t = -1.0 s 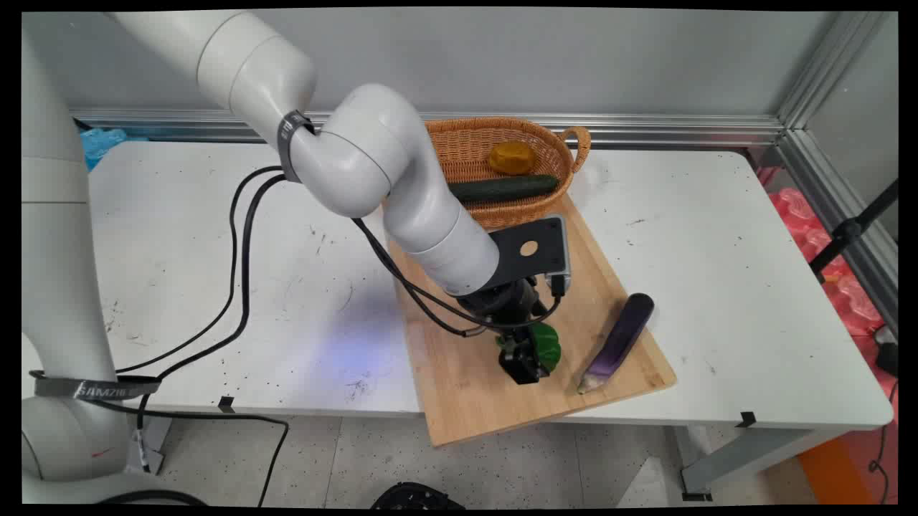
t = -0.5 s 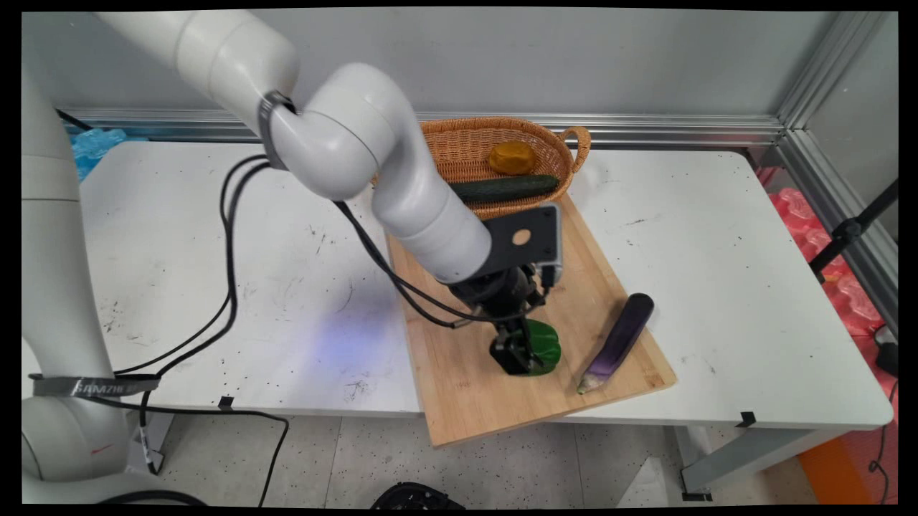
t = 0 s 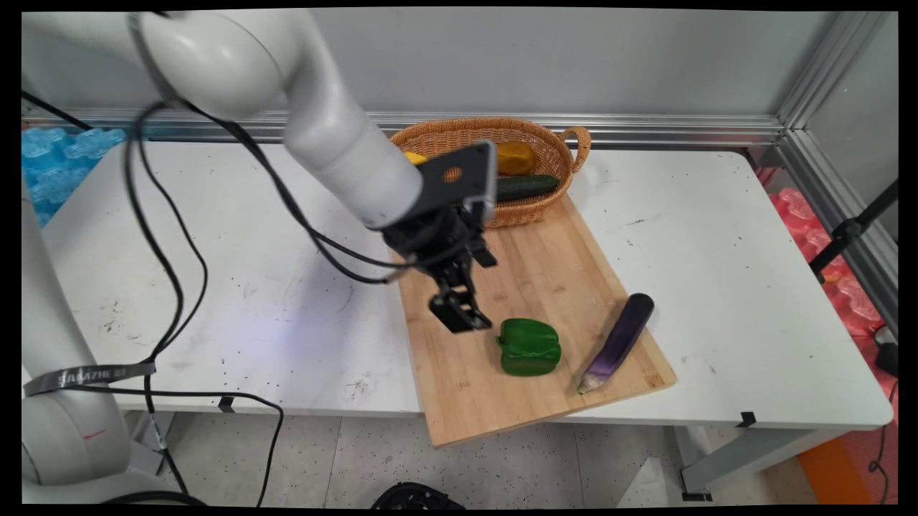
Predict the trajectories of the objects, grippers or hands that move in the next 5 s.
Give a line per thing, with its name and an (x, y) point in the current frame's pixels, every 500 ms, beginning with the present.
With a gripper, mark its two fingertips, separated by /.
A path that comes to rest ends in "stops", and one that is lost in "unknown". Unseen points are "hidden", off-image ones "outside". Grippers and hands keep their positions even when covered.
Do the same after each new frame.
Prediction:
brown potato: (512, 158) (512, 158) (512, 158) (512, 158) (512, 158) (512, 158) (512, 158) (512, 157) (512, 155) (505, 137) (489, 133)
black two-finger gripper: (475, 328)/(488, 262) (458, 273)/(464, 214) (441, 218)/(440, 165) (433, 169)/(426, 124) (460, 146)/(454, 111) (486, 137)/(480, 110) (502, 157)/(496, 127) (512, 170)/(507, 140) (513, 167)/(509, 143) (507, 150)/(501, 126) (489, 148)/(484, 118)

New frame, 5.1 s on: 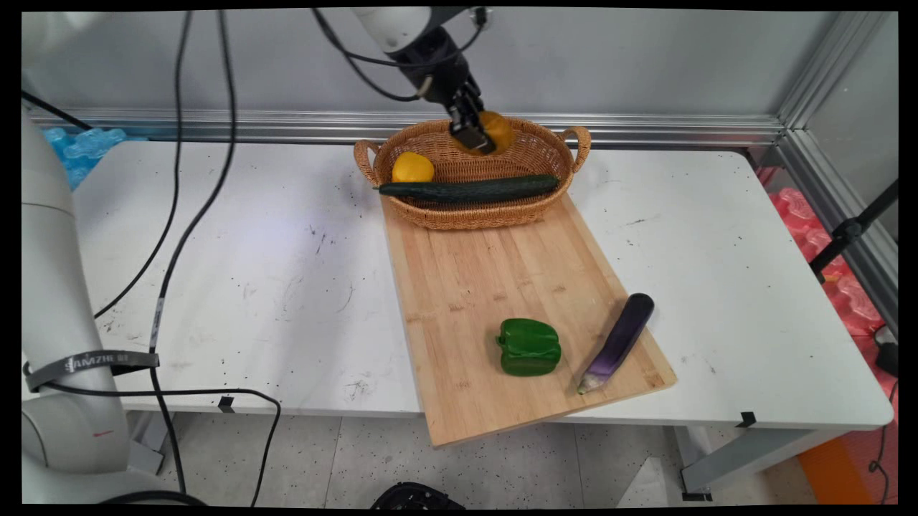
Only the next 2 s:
brown potato: (485, 133) (451, 183) (416, 232) (411, 286) (430, 328)
black two-finger gripper: (483, 149)/(479, 116) (444, 200)/(447, 163) (404, 251)/(415, 211) (397, 307)/(413, 267) (418, 349)/(433, 310)

